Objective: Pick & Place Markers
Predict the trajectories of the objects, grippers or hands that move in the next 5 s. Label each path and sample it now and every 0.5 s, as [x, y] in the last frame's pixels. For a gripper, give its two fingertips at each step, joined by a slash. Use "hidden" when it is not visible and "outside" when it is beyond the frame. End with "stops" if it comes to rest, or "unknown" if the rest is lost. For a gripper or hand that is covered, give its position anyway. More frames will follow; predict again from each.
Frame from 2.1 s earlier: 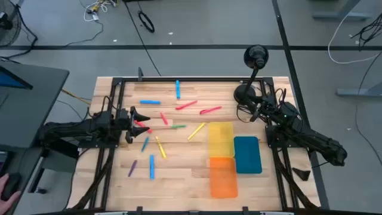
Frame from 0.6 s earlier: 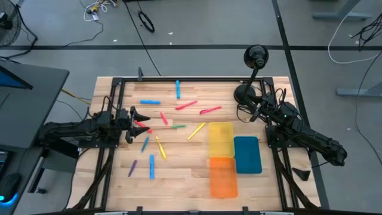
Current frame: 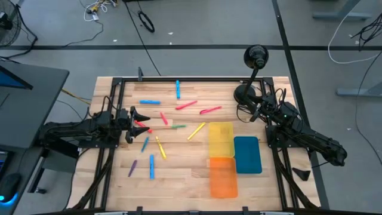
robot's left gripper: [151, 119]/[150, 128] [151, 119]/[150, 128] [151, 119]/[150, 128] [151, 119]/[150, 128] [150, 118]/[149, 128] [140, 111]/[139, 121] [141, 105]/[140, 114] [147, 108]/[148, 114] [156, 122]/[160, 123] [159, 146]/[165, 144] [158, 158]/[166, 155]

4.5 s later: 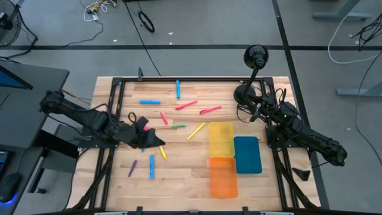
robot's left gripper: [159, 146]/[165, 144] [158, 158]/[166, 155] [143, 154]/[154, 153] [136, 160]/[149, 158] [140, 161]/[152, 160] [139, 165]/[151, 164] [141, 167]/[153, 166] [144, 170]/[155, 169] [147, 171]/[157, 170] [147, 172]/[157, 171] [149, 172]/[152, 172]

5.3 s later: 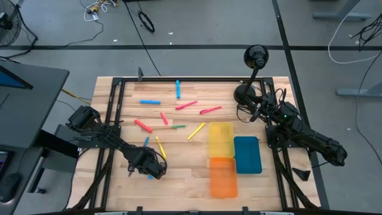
blue marker: [151, 167] [153, 162] [155, 158] [162, 145] [166, 128] [169, 113] [173, 103] [181, 100] [192, 101] [197, 102] [199, 104]
robot's left gripper: [150, 171]/[152, 172] [150, 171]/[152, 171] [155, 163]/[157, 163] [164, 148]/[166, 149] [166, 127]/[167, 129] [173, 110]/[174, 112] [178, 101]/[178, 104] [184, 103]/[184, 106] [195, 104]/[195, 107] [204, 106]/[204, 109] [205, 107]/[204, 111]
robot's right gripper: [243, 99]/[246, 95] [243, 99]/[246, 95] [243, 99]/[246, 96] [246, 103]/[246, 99] [252, 94]/[253, 90] [248, 85]/[248, 80] [233, 90]/[233, 84] [222, 94]/[222, 87] [209, 97]/[210, 90] [198, 109]/[198, 101] [199, 109]/[199, 102]

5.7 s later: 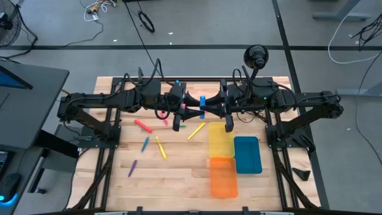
blue marker: [202, 107] [214, 106] [226, 105] [238, 119] [249, 130] [260, 140] [259, 146] [256, 151] [252, 157] [250, 159] [249, 159]
robot's right gripper: [199, 109]/[199, 107] [210, 103]/[210, 101] [223, 103]/[223, 101] [235, 117]/[236, 116] [258, 132]/[260, 132] [259, 138]/[261, 138] [257, 143]/[258, 143] [252, 151]/[254, 151] [250, 154]/[252, 154] [248, 155]/[251, 155] [247, 155]/[253, 155]

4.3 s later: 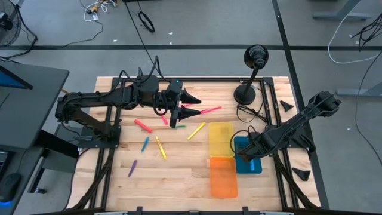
robot's left gripper: [201, 102]/[201, 112] [201, 102]/[201, 113] [201, 102]/[201, 113] [201, 103]/[200, 113] [201, 104]/[200, 114] [200, 111]/[199, 122] [178, 121]/[177, 132] [162, 121]/[157, 131] [153, 115]/[148, 124] [150, 96]/[147, 106] [143, 80]/[143, 89]
robot's right gripper: [250, 155]/[251, 155] [247, 155]/[253, 155] [244, 154]/[250, 153] [230, 143]/[235, 139] [208, 139]/[210, 131] [201, 131]/[202, 123] [201, 128]/[201, 120] [200, 126]/[201, 118] [200, 123]/[201, 115] [200, 122]/[201, 113] [199, 120]/[201, 111]

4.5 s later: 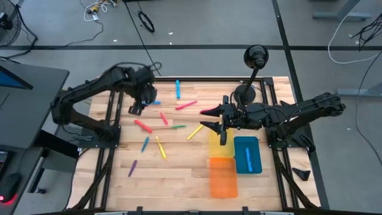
blue marker: [150, 102] [150, 102] [150, 102] [150, 102] [150, 102] [150, 102] [150, 102] [150, 101] [150, 100] [154, 95] [161, 83]
robot's left gripper: [150, 96]/[147, 106] [143, 80]/[143, 89] [140, 80]/[140, 89] [146, 86]/[146, 94] [146, 94]/[147, 100] [146, 100]/[146, 107] [146, 100]/[146, 107] [146, 100]/[146, 105] [146, 102]/[147, 104] [150, 98]/[151, 100] [160, 85]/[161, 87]

